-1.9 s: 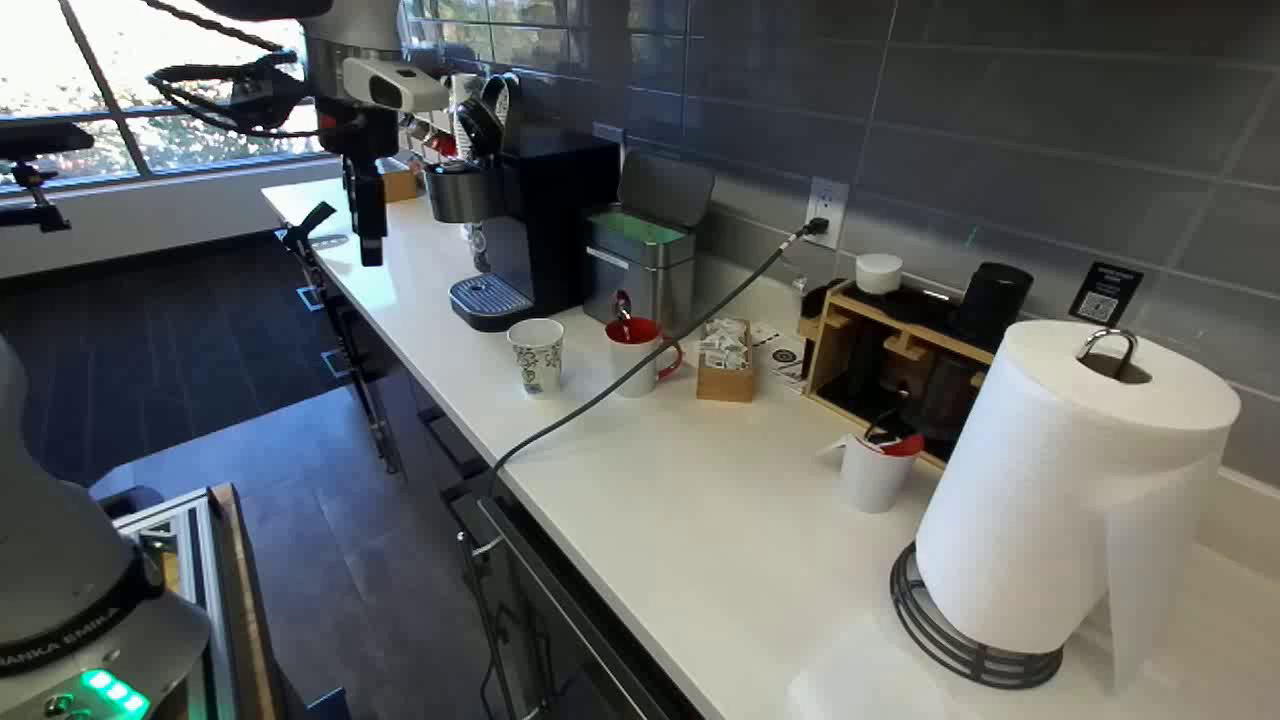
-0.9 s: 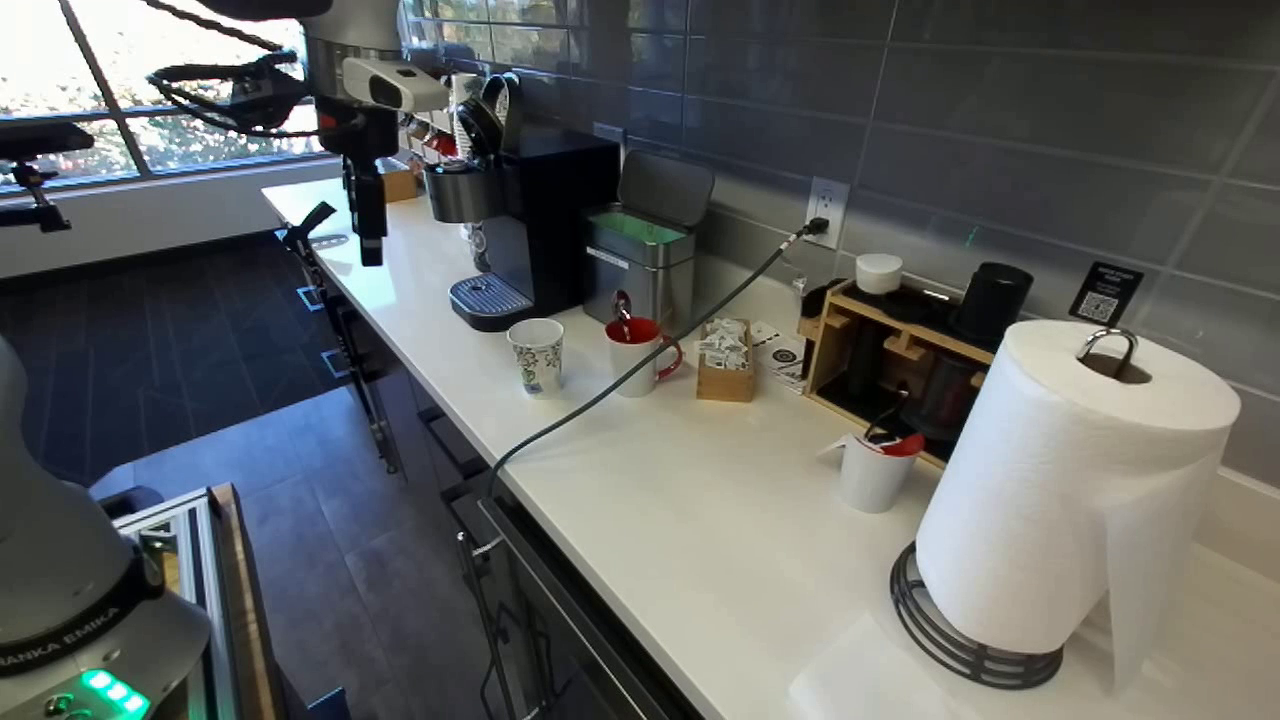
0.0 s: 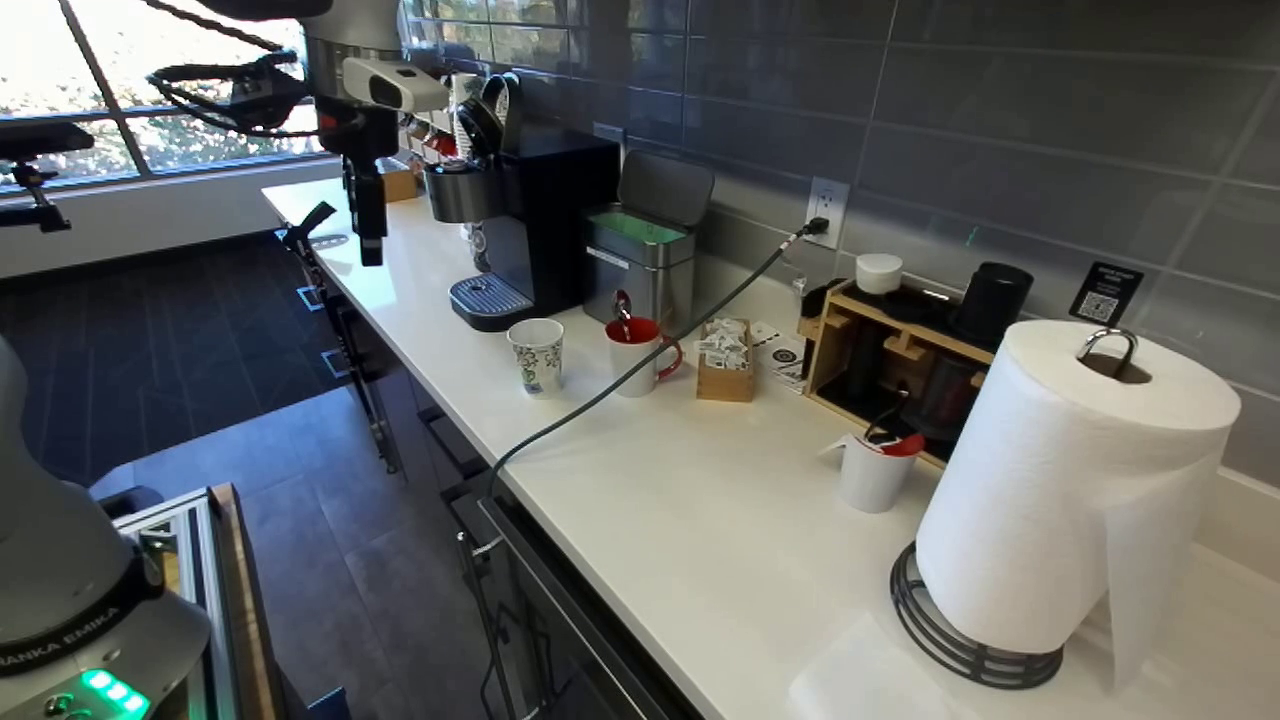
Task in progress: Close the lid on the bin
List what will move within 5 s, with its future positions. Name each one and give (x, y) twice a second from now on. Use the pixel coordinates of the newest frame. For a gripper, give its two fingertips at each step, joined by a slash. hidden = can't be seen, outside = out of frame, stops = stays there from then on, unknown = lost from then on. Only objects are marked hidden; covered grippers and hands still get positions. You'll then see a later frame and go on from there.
gripper: (374, 266)/(364, 236) (374, 266)/(364, 236) (443, 211)/(422, 183) (551, 189)/(524, 178) (578, 219)/(553, 208) (589, 246)/(558, 229) (604, 262)/(565, 239) (660, 276)/(623, 244) (665, 262)/(628, 227) (687, 268)/(655, 227) (688, 270)/(657, 230)

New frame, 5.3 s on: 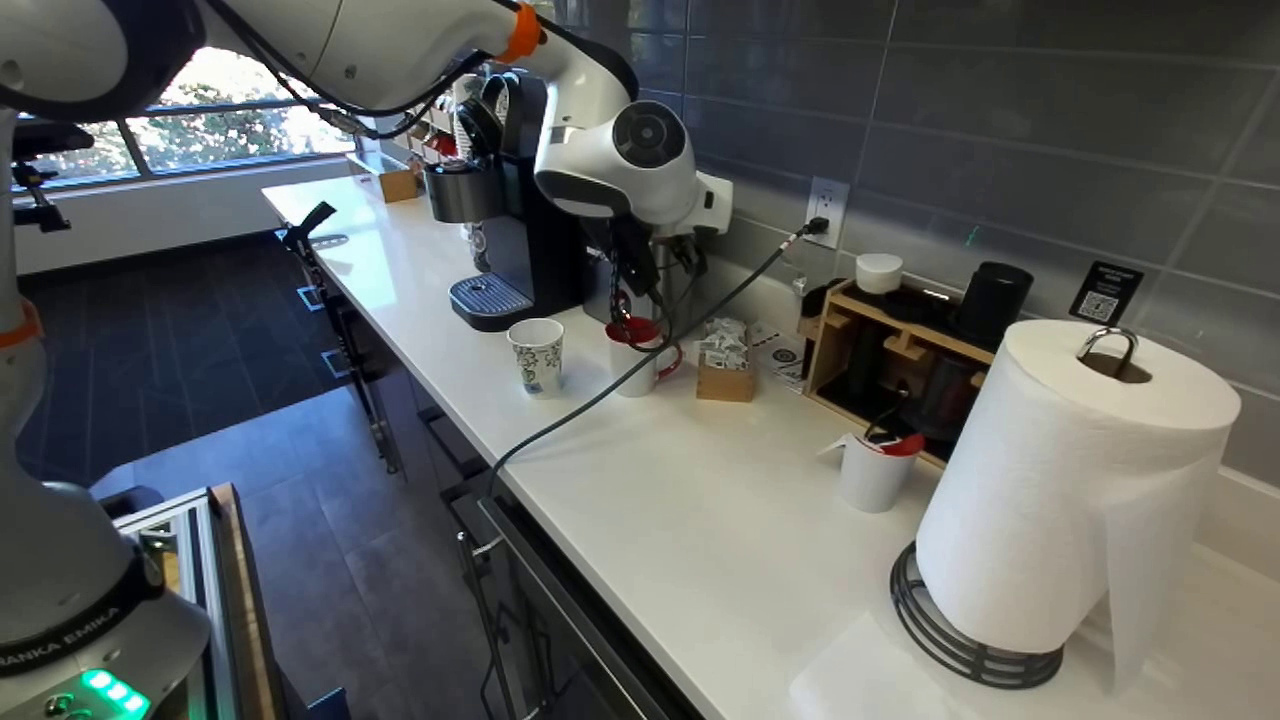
grey metal bin lid: hidden hidden hidden hidden hidden hidden hidden hidden (652, 196) (647, 205) (638, 220)
gripper: (689, 270)/(657, 230) (694, 261)/(662, 222) (713, 221)/(679, 182) (717, 219)/(681, 183) (717, 199)/(680, 166) (713, 188)/(675, 159) (721, 190)/(682, 163) (704, 195)/(664, 171) (697, 200)/(655, 177) (691, 210)/(648, 190) (689, 232)/(645, 216)

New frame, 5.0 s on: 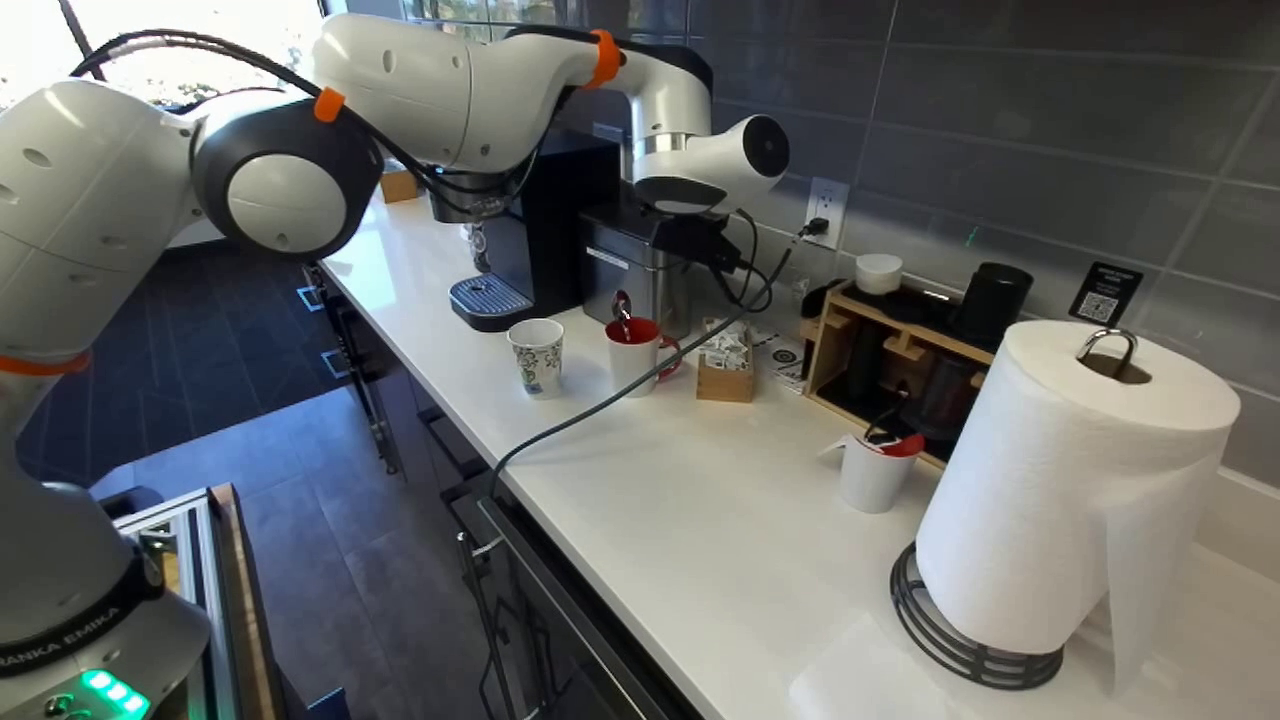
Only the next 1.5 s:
gripper: (689, 232)/(645, 216) (726, 199)/(676, 182) (745, 188)/(690, 170) (718, 222)/(663, 199)

